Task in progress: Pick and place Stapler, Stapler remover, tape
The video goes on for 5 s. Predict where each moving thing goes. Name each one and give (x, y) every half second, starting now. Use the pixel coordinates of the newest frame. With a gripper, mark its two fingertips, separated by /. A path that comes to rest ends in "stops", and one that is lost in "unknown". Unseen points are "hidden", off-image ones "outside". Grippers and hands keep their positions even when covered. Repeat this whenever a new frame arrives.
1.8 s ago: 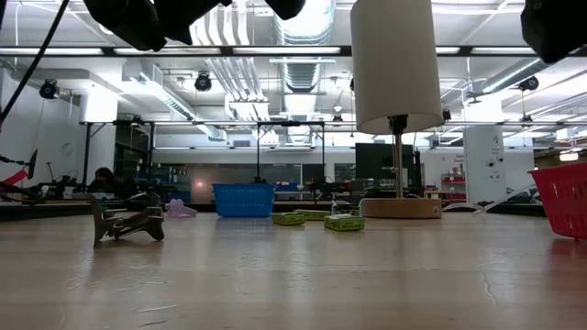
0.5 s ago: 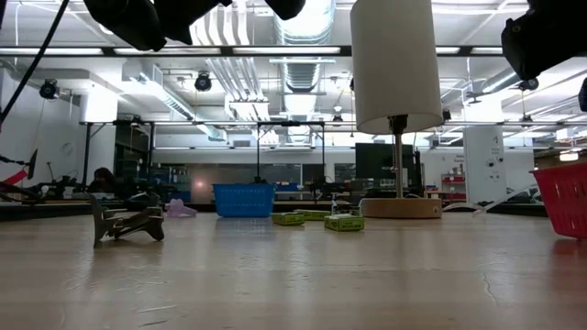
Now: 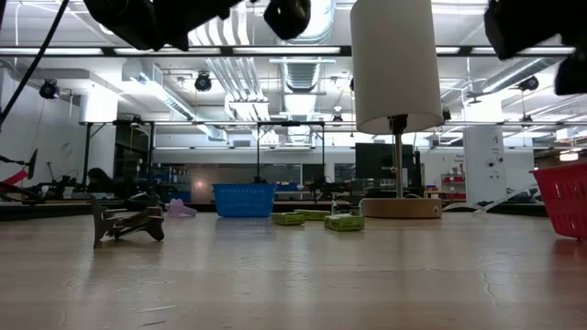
dark metal staple remover: (127, 223) (127, 223) (127, 223) (127, 223) (127, 223) (127, 223) (127, 223) (128, 223) (132, 222) (143, 216) (186, 185)
robot's left gripper: outside outside outside outside (320, 77)/(316, 55) (214, 167)/(206, 158) (161, 183)/(144, 180) (171, 189)/(158, 190) (161, 203)/(152, 204) (158, 204)/(158, 204) (196, 177)/(196, 177)
robot's right gripper: outside outside outside outside (528, 50)/(528, 50) (446, 62)/(446, 62) (421, 79)/(421, 79) (417, 76)/(417, 76) stops

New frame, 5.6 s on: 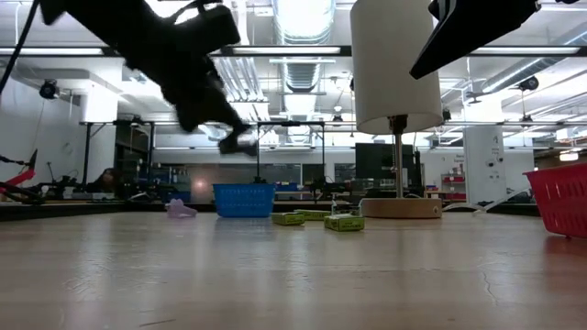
dark metal staple remover: (238, 148) (245, 166) (246, 182) hidden hidden hidden hidden hidden hidden hidden hidden
robot's left gripper: (237, 117)/(237, 117) (242, 143)/(243, 144) (241, 165)/(243, 165) (209, 160)/(214, 161) (179, 179)/(184, 181) (179, 192)/(184, 194) (180, 190)/(184, 192) (174, 198)/(178, 199) (175, 204)/(177, 204) (177, 189)/(178, 189) (159, 191)/(170, 193)

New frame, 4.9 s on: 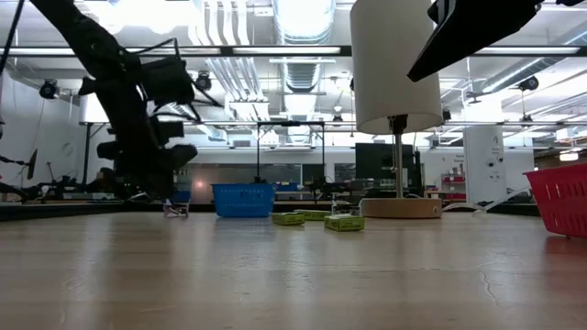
purple staple remover: (176, 209) (176, 209) (177, 209) (190, 191) (212, 161) (234, 156) (247, 175) hidden hidden hidden hidden
robot's left gripper: (161, 188)/(170, 189) (165, 190)/(177, 191) (166, 195)/(176, 196) (173, 195)/(173, 195) (187, 153)/(187, 153) (226, 146)/(226, 146) (239, 174)/(240, 174) (274, 134)/(277, 132) (305, 140)/(318, 130) (326, 187)/(341, 181) (325, 194)/(340, 188)

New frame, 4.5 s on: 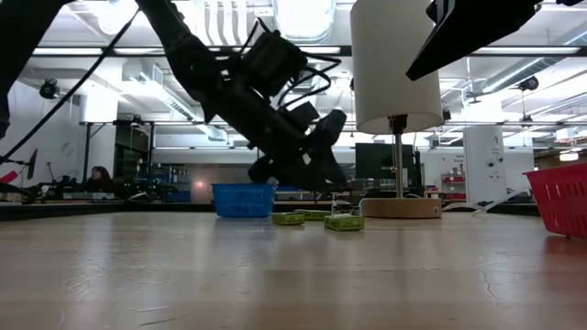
mint green staple remover: (345, 210) (345, 210) (345, 210) (345, 210) (345, 210) (349, 210) (307, 192) (266, 174) (242, 171) hidden hidden
robot's left gripper: (326, 187)/(341, 181) (325, 194)/(340, 188) (324, 194)/(340, 189) (323, 199)/(337, 195) (329, 199)/(337, 197) (335, 199)/(336, 199) (325, 174)/(325, 174) (257, 135)/(257, 135) (238, 165)/(238, 165) (231, 173)/(237, 174) (272, 117)/(285, 112)
robot's right gripper: (411, 77)/(411, 77) (410, 77)/(410, 77) (410, 76)/(410, 76) (407, 73)/(407, 73) (408, 74)/(408, 74) (408, 74)/(408, 74) (408, 75)/(408, 75) (408, 74)/(408, 74) (408, 74)/(408, 74) (402, 68)/(402, 68) (366, 66)/(368, 72)

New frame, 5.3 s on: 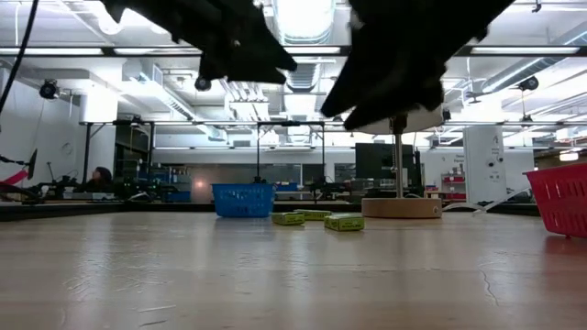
small green box: (344, 223) (344, 223) (344, 222) (346, 221) (338, 166) (324, 90) (315, 32) (311, 6) (310, 9) (294, 38) (167, 80)
robot's left gripper: (282, 77)/(292, 65) (278, 37)/(284, 16) (279, 34)/(285, 11) (271, 57)/(278, 35) (274, 93)/(285, 73) (294, 25)/outside (297, 24)/outside (314, 14)/outside (317, 18)/outside (315, 21)/(317, 11) (203, 94)/(203, 87)
robot's right gripper: (326, 114)/(345, 126) (318, 196)/(346, 196) (330, 240)/(351, 234) (344, 236)/(349, 230) (341, 189)/(341, 184) (335, 68)/(336, 66) (321, 21)/(323, 19) (314, 17)/(315, 13) (314, 20)/(314, 15) (316, 19)/(317, 11) (352, 30)/(349, 22)

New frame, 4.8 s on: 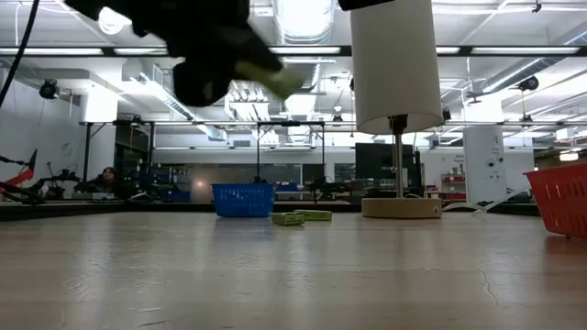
small green box: (271, 78) (13, 84) hidden hidden hidden hidden hidden hidden hidden hidden hidden
robot's left gripper: (273, 75)/(276, 64) (34, 89)/(23, 70) outside outside outside outside outside outside outside outside outside
robot's right gripper: (340, 5)/outside (361, 62)/(357, 50) (362, 68)/(358, 55) (362, 68)/(358, 55) (362, 68)/(358, 55) (359, 70)/(356, 57) (334, 87)/(339, 86) (293, 148)/(308, 148) (273, 208)/(295, 202) (276, 225)/(295, 216) (279, 230)/(285, 224)

